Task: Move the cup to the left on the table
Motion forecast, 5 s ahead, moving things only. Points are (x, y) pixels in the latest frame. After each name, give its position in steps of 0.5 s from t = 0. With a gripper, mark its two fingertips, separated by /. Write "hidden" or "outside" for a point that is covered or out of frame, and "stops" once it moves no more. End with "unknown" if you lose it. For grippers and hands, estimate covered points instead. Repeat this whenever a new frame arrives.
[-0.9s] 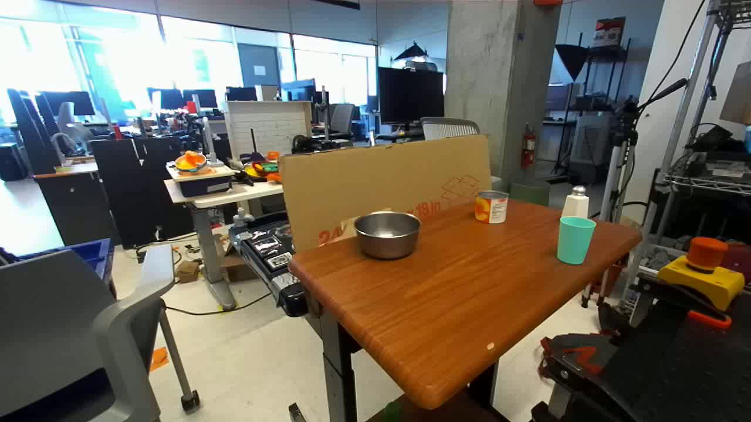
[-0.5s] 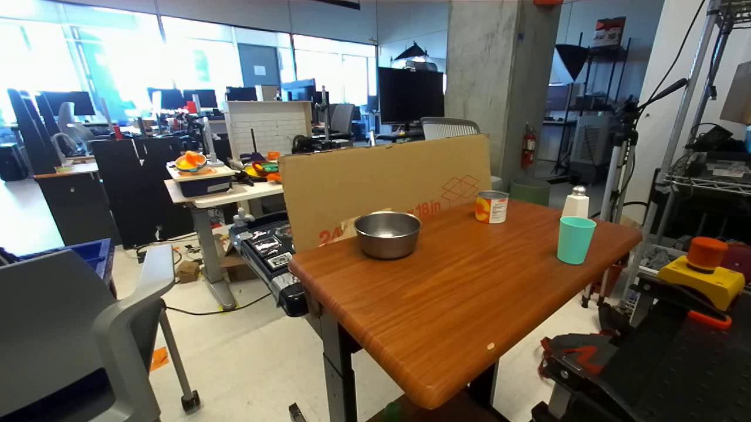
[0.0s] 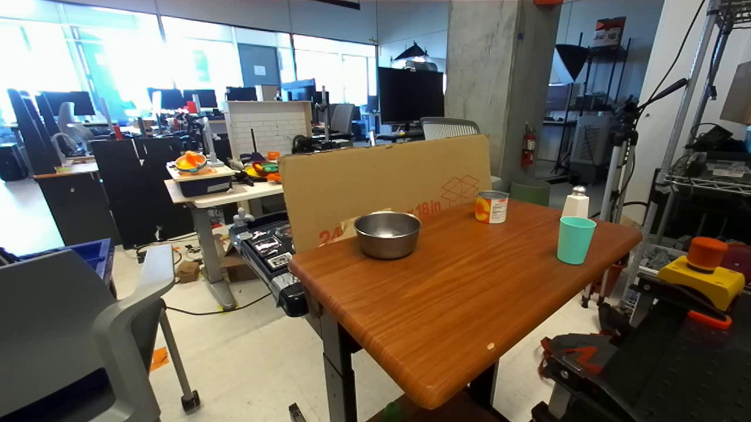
teal plastic cup: (575, 239) (575, 239) (575, 239) (575, 239) (575, 239) (575, 239) (569, 237) (560, 235) (535, 235) (505, 236) (476, 237)
gripper: outside outside/(727, 116) (671, 150)/(629, 158) (623, 176)/(580, 185) (589, 196)/(546, 209) (569, 217)/(527, 233) (561, 237)/(531, 250) (550, 236)/(543, 238) (540, 209)/(538, 209) (493, 207)/(491, 208) (464, 233)/(463, 234)

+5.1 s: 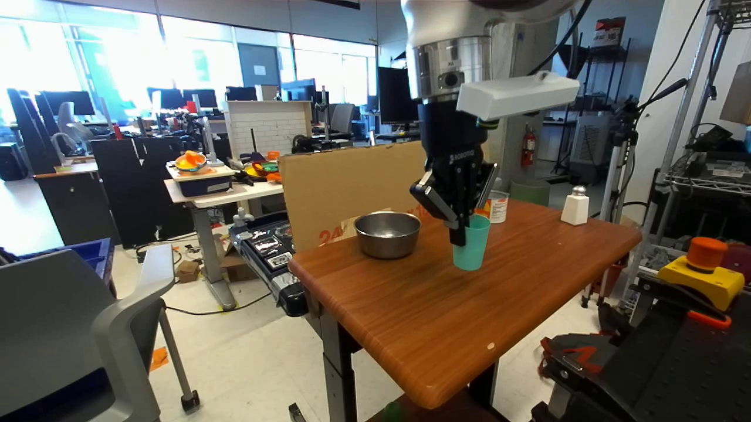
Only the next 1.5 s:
teal plastic cup: (471, 241) (459, 257) stops
gripper: (461, 241)/(459, 241) (449, 258)/(448, 259) (461, 247)/(444, 261) (500, 190)/(460, 205)

